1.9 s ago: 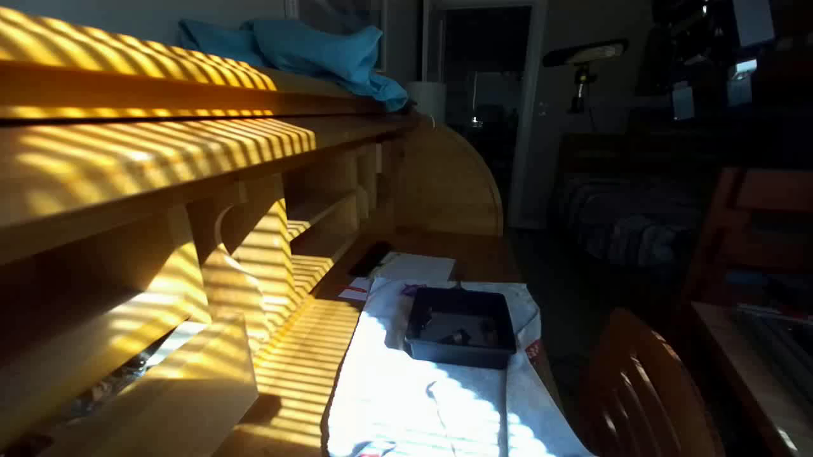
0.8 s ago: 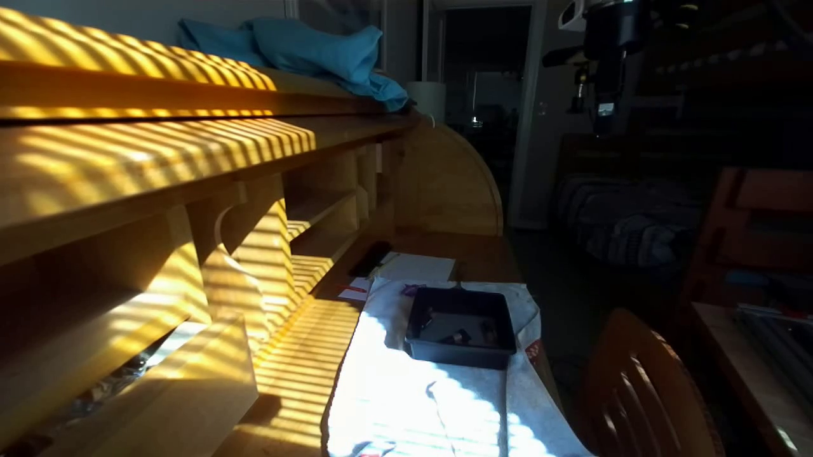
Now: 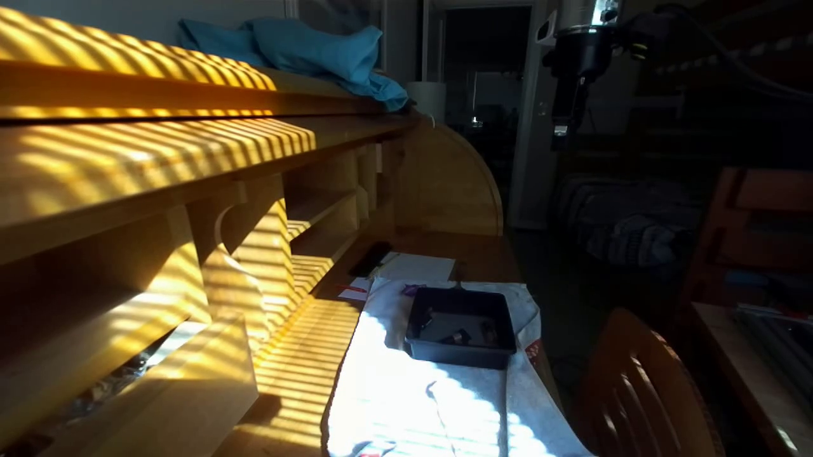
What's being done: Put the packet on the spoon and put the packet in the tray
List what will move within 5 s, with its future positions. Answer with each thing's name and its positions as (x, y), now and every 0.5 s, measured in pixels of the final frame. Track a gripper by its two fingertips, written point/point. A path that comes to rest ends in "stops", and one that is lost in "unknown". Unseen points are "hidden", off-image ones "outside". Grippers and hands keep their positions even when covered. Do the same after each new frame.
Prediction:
gripper: (566, 150)/(557, 152) (529, 158)/(529, 162) (481, 173)/(483, 183) (472, 185)/(475, 195) (451, 203)/(459, 217) (439, 236)/(444, 251) (422, 247)/(424, 263) (418, 263)/(421, 279) (418, 273)/(420, 289) (417, 284)/(418, 291) (416, 281)/(416, 283)

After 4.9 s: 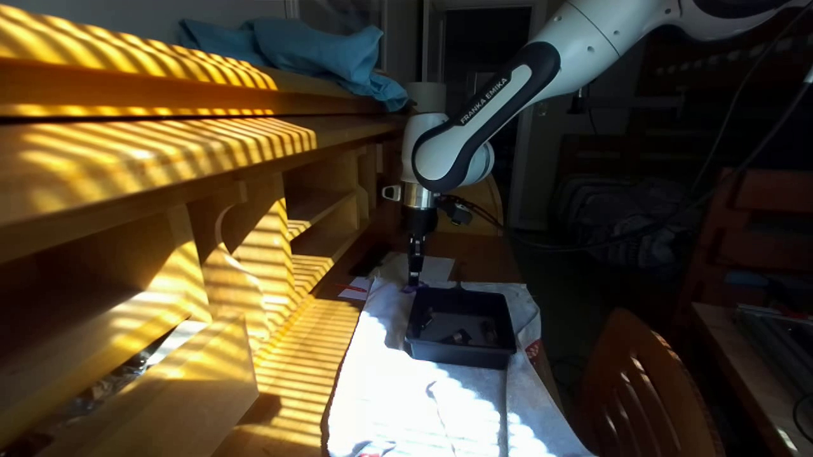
small purple packet: (414, 287) (422, 279) (429, 272) (448, 271) (458, 276) (461, 278) (460, 280) stops
gripper: (415, 282)/(415, 285) (422, 280)/(422, 281) (429, 267)/(429, 268) (447, 267)/(447, 268) (458, 270)/(458, 271) (462, 273)/(462, 274) (459, 275)/(459, 275) (460, 275)/(459, 277) (462, 266)/(458, 278) (478, 256)/(464, 272) (478, 252)/(465, 267)

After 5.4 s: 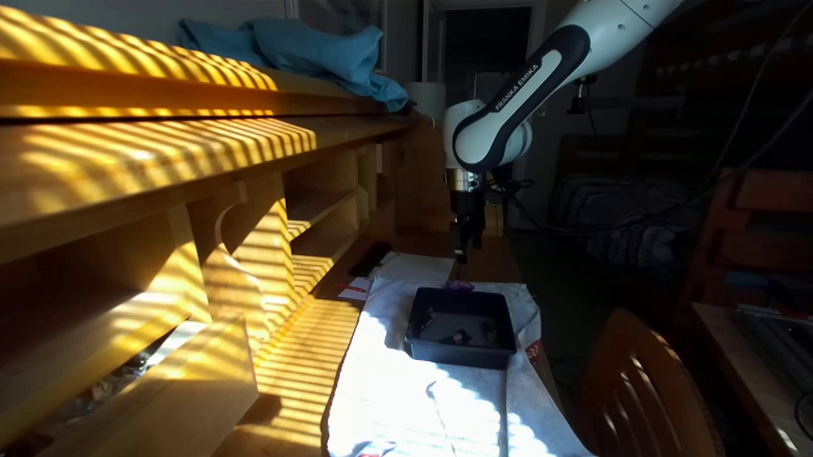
small purple packet: (460, 286) (460, 286) (460, 286) (460, 286) (460, 286) (460, 286) (464, 286) (478, 288) stops
gripper: (478, 248)/(464, 262) (481, 253)/(461, 262) (482, 251)/(459, 260) (486, 258)/(457, 267) (489, 263)/(458, 270) (486, 263)/(455, 269) (474, 268)/(457, 271) (464, 269)/(462, 270) (464, 269)/(462, 270) (473, 267)/(455, 270) (468, 267)/(436, 273)

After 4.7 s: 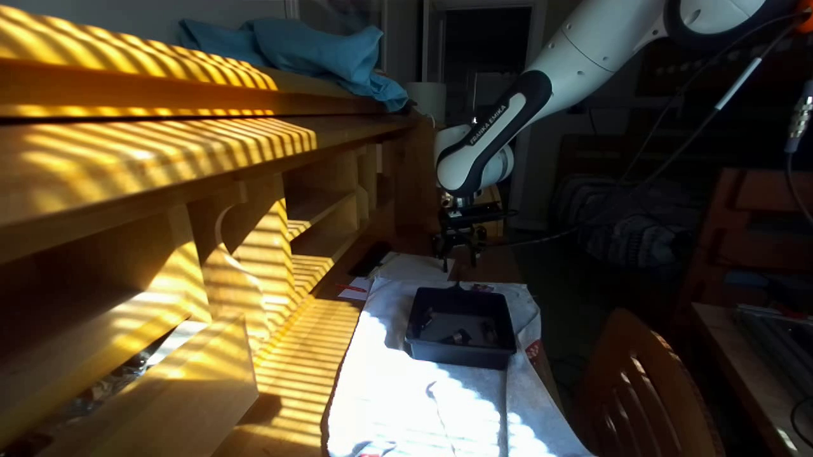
small purple packet: (478, 288) (478, 288) (478, 288) (478, 288) (478, 288) (478, 288) (478, 287) (479, 284) (477, 279) (468, 273) (460, 267)
gripper: (474, 265)/(448, 270) (465, 270)/(432, 277) (468, 268)/(436, 277) (474, 274)/(447, 287) (481, 279)/(459, 295) (485, 278)/(467, 297) (486, 286)/(476, 299) (485, 286)/(481, 291) (483, 277)/(479, 281) (470, 267)/(466, 271) (462, 267)/(458, 270)

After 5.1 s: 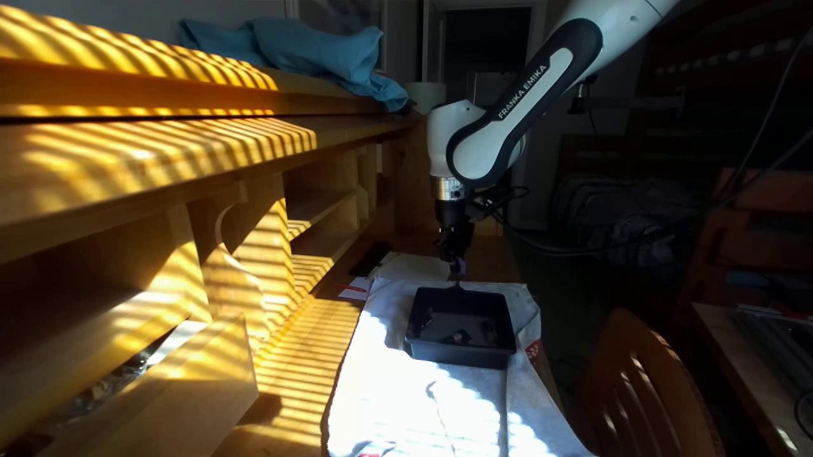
small purple packet: (457, 267) (455, 273) (453, 277) (451, 281) (451, 286) (451, 286) (451, 286) (451, 286) (456, 286) (461, 286) (465, 285)
gripper: (460, 267)/(456, 271) (458, 273)/(454, 277) (456, 277)/(453, 281) (456, 277)/(449, 284) (459, 269)/(442, 286) (461, 266)/(440, 283) (467, 266)/(439, 277) (471, 263)/(440, 271) (472, 269)/(446, 274) (467, 277)/(458, 279) (465, 278)/(462, 278)

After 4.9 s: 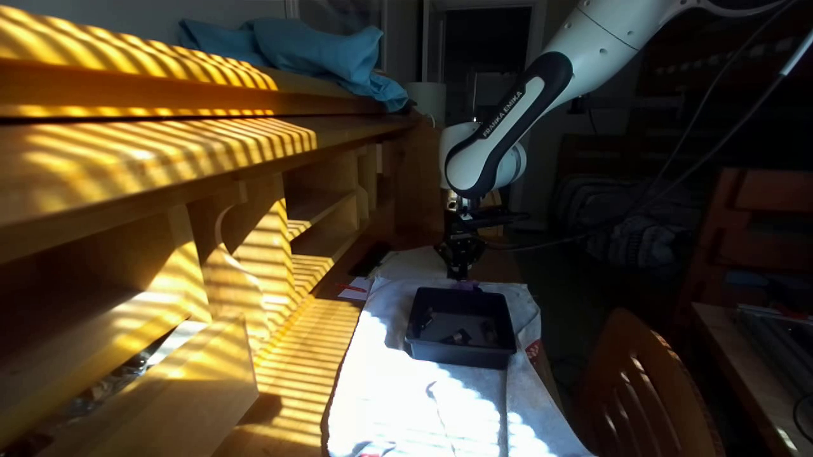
small purple packet: (465, 286) (464, 283) (464, 280) (462, 274) (460, 269) (456, 263) (448, 265) (440, 267) (433, 269) (429, 272) (424, 275)
gripper: (465, 278)/(462, 278) (466, 277)/(462, 278) (464, 274)/(461, 275) (460, 267)/(456, 268) (457, 260)/(454, 261) (452, 254)/(448, 255) (442, 255)/(438, 255) (431, 256)/(427, 256) (427, 257)/(423, 258) (422, 257)/(418, 258) (414, 257)/(410, 257)

